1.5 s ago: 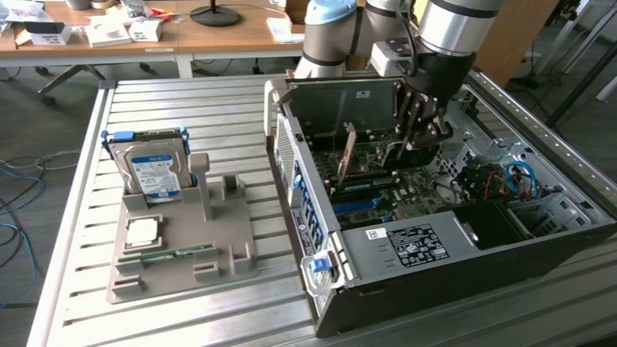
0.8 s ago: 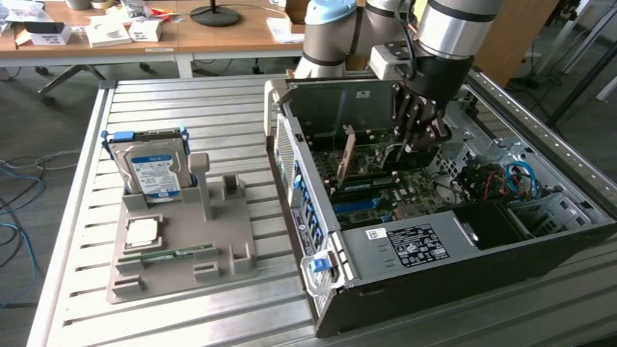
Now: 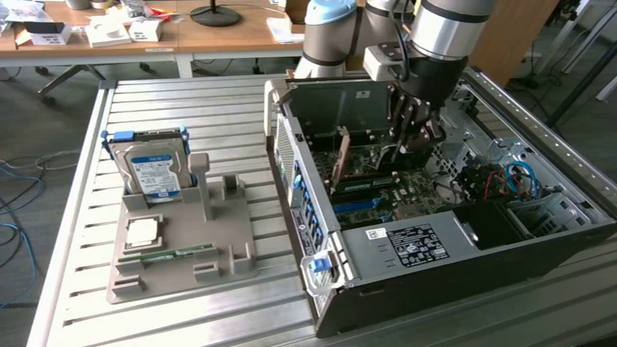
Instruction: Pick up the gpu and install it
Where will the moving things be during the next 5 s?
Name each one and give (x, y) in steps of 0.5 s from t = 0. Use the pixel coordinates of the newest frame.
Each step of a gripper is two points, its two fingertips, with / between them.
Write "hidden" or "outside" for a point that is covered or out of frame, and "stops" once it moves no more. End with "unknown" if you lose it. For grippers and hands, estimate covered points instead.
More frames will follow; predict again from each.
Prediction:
graphics card: (381, 162) (380, 162) (379, 163) (377, 164) (373, 164) (371, 165) (369, 166) (367, 166) (366, 168) stops
gripper: (393, 150)/(398, 157) (393, 151)/(397, 158) (393, 152)/(397, 159) (390, 153)/(394, 160) (387, 154)/(391, 161) (384, 155)/(388, 162) (382, 156)/(386, 163) (381, 157)/(385, 164) (379, 159)/(383, 166) stops

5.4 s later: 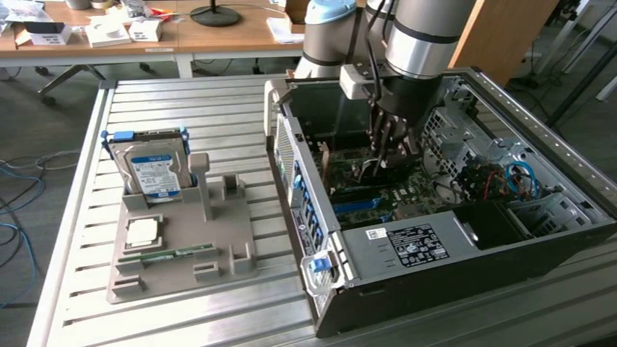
graphics card: (362, 173) (362, 176) (361, 179) (361, 181) (361, 182) (360, 184) (359, 186) stops
gripper: (376, 164)/(380, 172) (375, 167)/(379, 174) (374, 169)/(378, 177) (373, 172)/(377, 179) (372, 174)/(376, 181) (371, 176)/(375, 183) (371, 178)/(374, 185) stops

